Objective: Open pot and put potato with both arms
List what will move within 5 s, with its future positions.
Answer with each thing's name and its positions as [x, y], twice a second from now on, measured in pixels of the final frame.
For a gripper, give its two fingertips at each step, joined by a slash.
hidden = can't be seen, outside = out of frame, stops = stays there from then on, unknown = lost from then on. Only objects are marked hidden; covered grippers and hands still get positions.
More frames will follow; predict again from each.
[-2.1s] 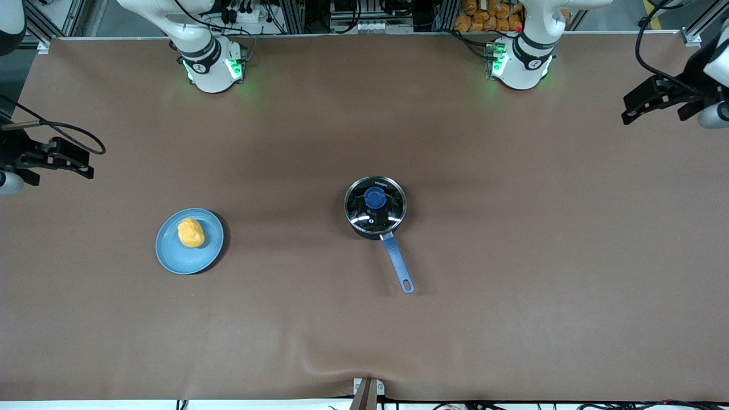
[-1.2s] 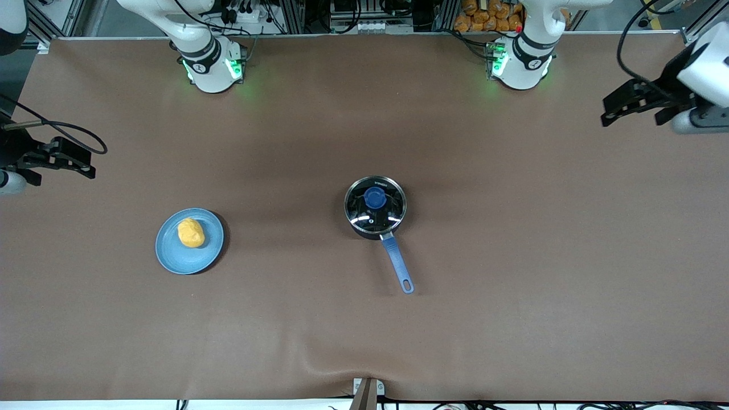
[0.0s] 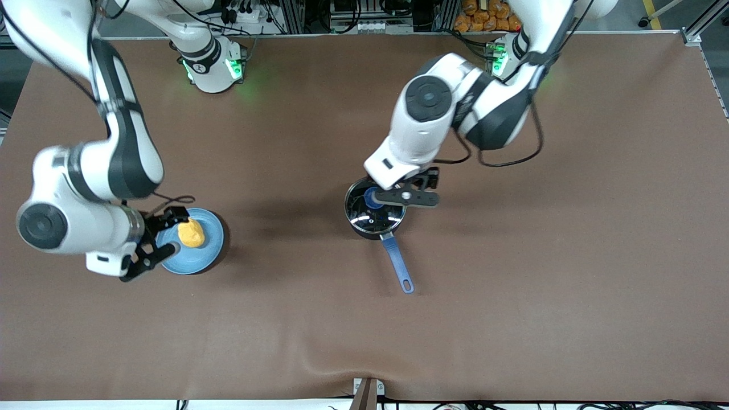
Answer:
yellow potato: [191, 232] [191, 232] [191, 232] [191, 232] [191, 237] [192, 245] [206, 248] [271, 230] [337, 211] [355, 211] [367, 213]
glass lid with blue knob: [375, 205] [375, 205] [375, 205] [375, 205] [375, 205] [374, 207] [386, 215] [440, 225] [494, 235] [510, 239] [520, 243]
robot's left gripper: [380, 186]/[417, 189] [369, 198]/[403, 199] [359, 202]/[391, 200] [358, 202]/[390, 199] [363, 203]/[387, 201] [363, 206]/[384, 203] [375, 213]/[398, 211] [432, 226]/[456, 224] [492, 235]/[516, 234] [510, 247]/[533, 247] [513, 250]/[534, 251]
robot's right gripper: [155, 239]/[185, 219] [174, 252]/[196, 233] [178, 248]/[199, 229] [179, 246]/[200, 227] [185, 238]/[197, 227] [184, 247]/[197, 235] [198, 251]/[213, 238] [256, 236]/[274, 226] [329, 210]/[348, 205] [361, 201]/[379, 198] [364, 210]/[382, 208]

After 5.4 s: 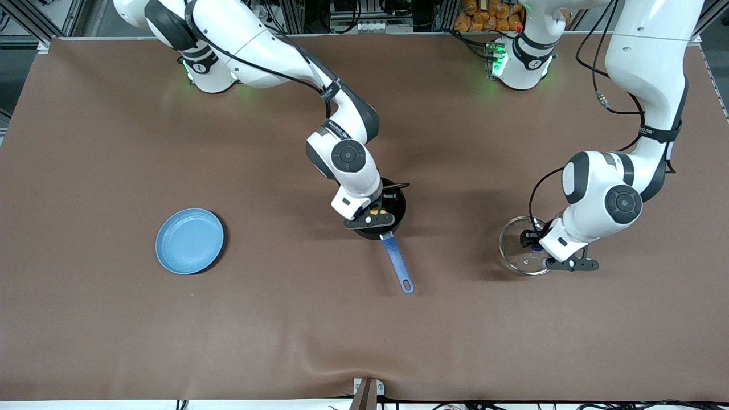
robot's left gripper: [524, 245]/[544, 246] [524, 245]/[552, 246] [556, 238]/[594, 240] [606, 191]/[653, 190] [615, 178]/[664, 176] [617, 171]/[666, 169] [617, 161]/[666, 159] [612, 159]/[661, 158] [608, 153]/[658, 153] [598, 146]/[648, 145] [607, 128]/[657, 126]
robot's right gripper: [368, 212]/[386, 209] [370, 214]/[388, 211] [365, 217]/[394, 212] [351, 212]/[384, 208] [261, 215]/[300, 214] [145, 222]/[186, 217] [84, 201]/[127, 198] [72, 188]/[116, 185] [77, 189]/[121, 185] [81, 187]/[125, 182] [75, 184]/[119, 179]

